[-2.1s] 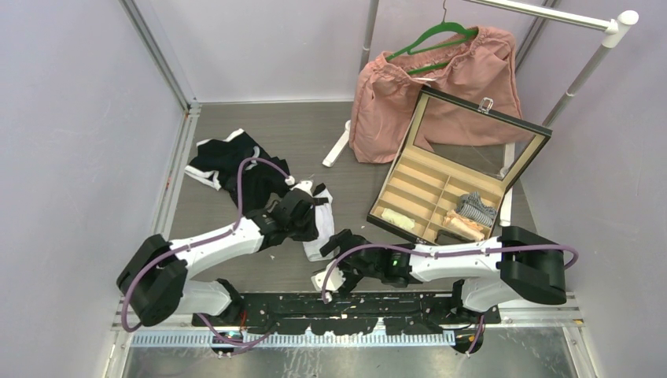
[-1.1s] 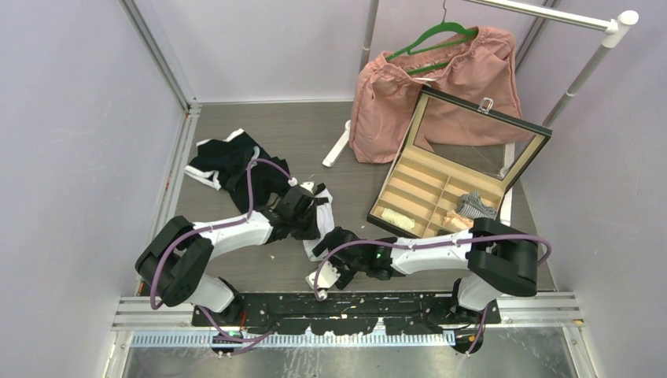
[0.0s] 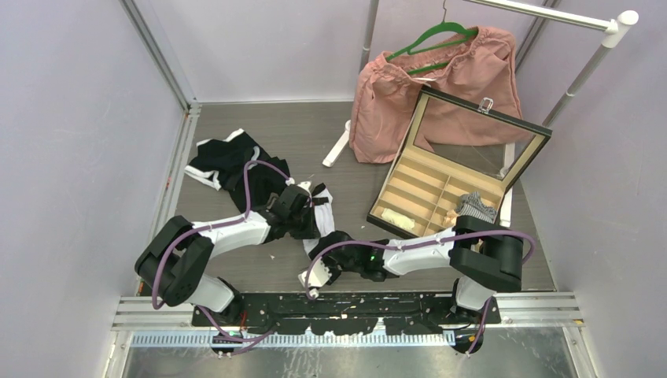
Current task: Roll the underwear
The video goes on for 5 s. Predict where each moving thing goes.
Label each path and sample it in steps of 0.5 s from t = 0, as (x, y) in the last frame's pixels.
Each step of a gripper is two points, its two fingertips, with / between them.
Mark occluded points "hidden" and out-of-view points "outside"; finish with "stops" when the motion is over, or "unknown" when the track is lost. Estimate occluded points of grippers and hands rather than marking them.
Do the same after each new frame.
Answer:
robot's left gripper: (318, 234)/(319, 234) (318, 234)/(319, 234) (318, 234)/(319, 234) (318, 234)/(319, 234) (319, 234)/(319, 234) (318, 235)/(319, 234) (294, 223)/(296, 223) (292, 230)/(293, 230) (299, 235)/(299, 235) (308, 240)/(309, 240) (313, 241)/(313, 241)
robot's right gripper: (328, 255)/(319, 240) (324, 256)/(315, 234) (320, 256)/(315, 236) (316, 254)/(315, 237) (319, 253)/(318, 246) (320, 250)/(320, 248) (321, 256)/(322, 254) (319, 253)/(319, 251) (315, 249)/(316, 249) stops

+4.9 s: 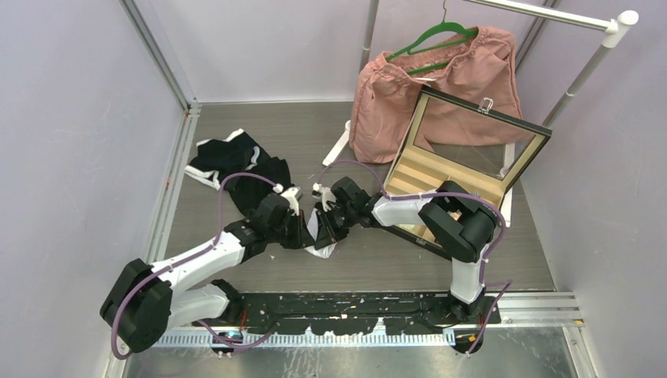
robot's right gripper: (317, 247)/(318, 247) (317, 247)/(318, 247) (318, 246)/(322, 244) (324, 244)/(330, 242) (330, 241)/(334, 240) (329, 242)/(332, 241) (329, 241)/(340, 236) (342, 241)/(354, 232) (320, 261)/(321, 244) (323, 259)/(319, 243) (325, 252)/(322, 240)

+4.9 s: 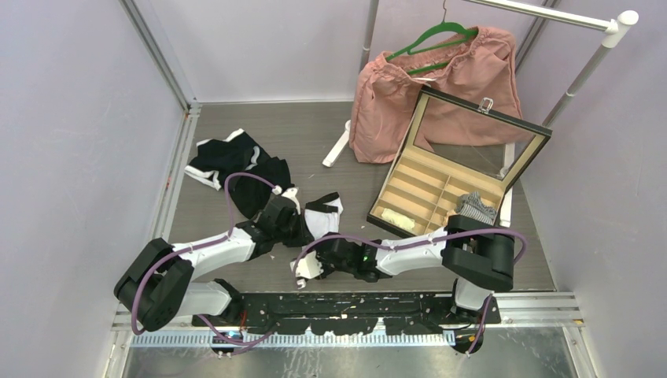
white underwear with black waistband: (322, 221) (321, 221) (322, 228) (314, 243) (313, 249) (315, 247) (317, 246) (318, 246) (318, 244) stops
robot's left gripper: (312, 239)/(313, 238) (312, 238)/(312, 238) (297, 236)/(297, 236) (293, 239)/(293, 239) (297, 242)/(297, 242) (302, 242)/(303, 242) (306, 245)/(306, 245) stops
robot's right gripper: (325, 252)/(322, 240) (324, 246)/(324, 245) (320, 255)/(320, 253) (314, 266)/(315, 265) (310, 264)/(311, 264) (315, 256)/(315, 256) (318, 253)/(318, 253) (319, 251)/(320, 251) (324, 246)/(327, 245) (329, 244)/(335, 240) (327, 245)/(336, 230)

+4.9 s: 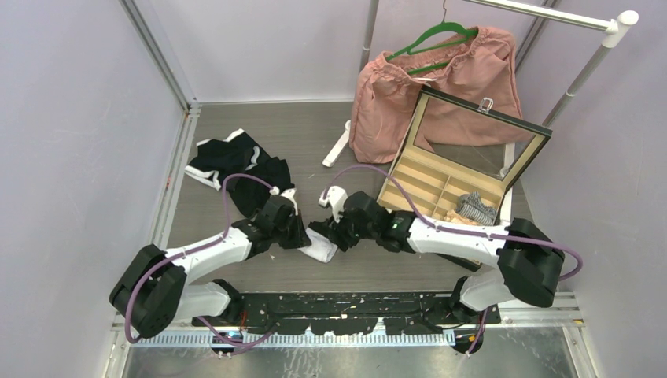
robot's left gripper: (309, 242)/(309, 241) (311, 240)/(311, 240) (311, 240)/(311, 240) (311, 240)/(312, 240) (300, 235)/(301, 235) (285, 232)/(286, 232) (289, 235)/(290, 235) (299, 237)/(300, 237) (309, 233)/(309, 233) (312, 231)/(313, 230) (316, 223)/(317, 223)
robot's right gripper: (330, 240)/(338, 228) (315, 265)/(319, 244) (315, 260)/(317, 241) (321, 251)/(322, 243) (324, 247)/(325, 245) (324, 252)/(325, 249) (316, 253)/(318, 251) (317, 249)/(318, 248) (318, 247)/(319, 247) (322, 244)/(325, 244) (326, 243)/(329, 242)

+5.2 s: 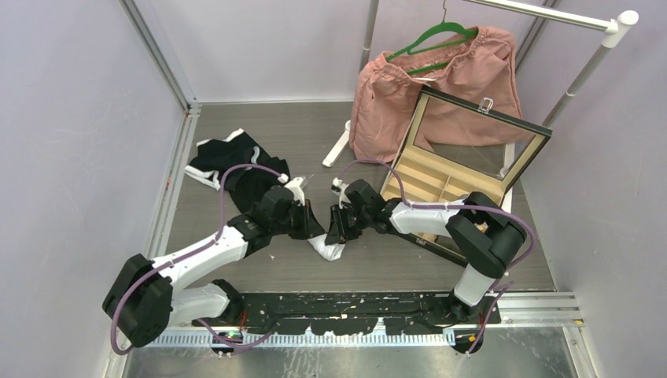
white underwear with black waistband: (327, 244) (329, 244) (331, 243) (331, 242) (331, 242) (331, 243) (331, 243) (329, 245) (335, 235) (346, 220) (371, 195)
robot's left gripper: (323, 230)/(323, 230) (322, 235)/(323, 235) (328, 231)/(328, 231) (329, 231)/(329, 231) (329, 231)/(329, 231) (329, 231)/(329, 231) (329, 231)/(329, 231) (327, 232)/(327, 232) (312, 215)/(316, 215) (301, 229)/(305, 229) (301, 230)/(304, 230)
robot's right gripper: (328, 242)/(331, 241) (329, 240)/(334, 239) (332, 239)/(340, 237) (338, 236)/(355, 233) (336, 234)/(361, 227) (333, 234)/(351, 233) (330, 237)/(341, 238) (331, 240)/(332, 240) (336, 236)/(338, 236) (350, 222)/(352, 221) (382, 193)/(385, 191)

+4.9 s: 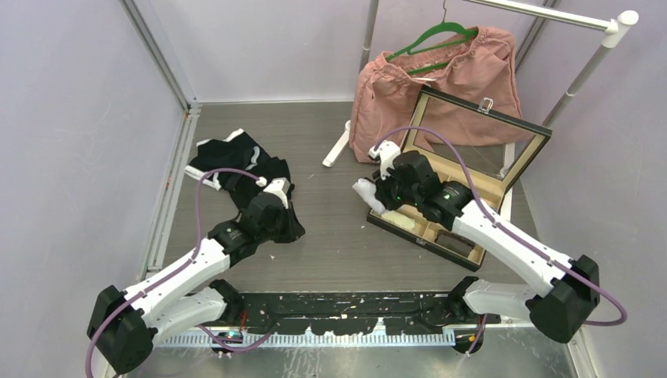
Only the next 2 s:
white underwear with black waistband: (369, 195) (390, 196) (402, 197) (404, 201) (406, 204)
robot's right gripper: (377, 195)/(380, 193) (410, 193)/(412, 190) (407, 191)/(409, 188) (405, 199)/(407, 196) (408, 205)/(411, 199)

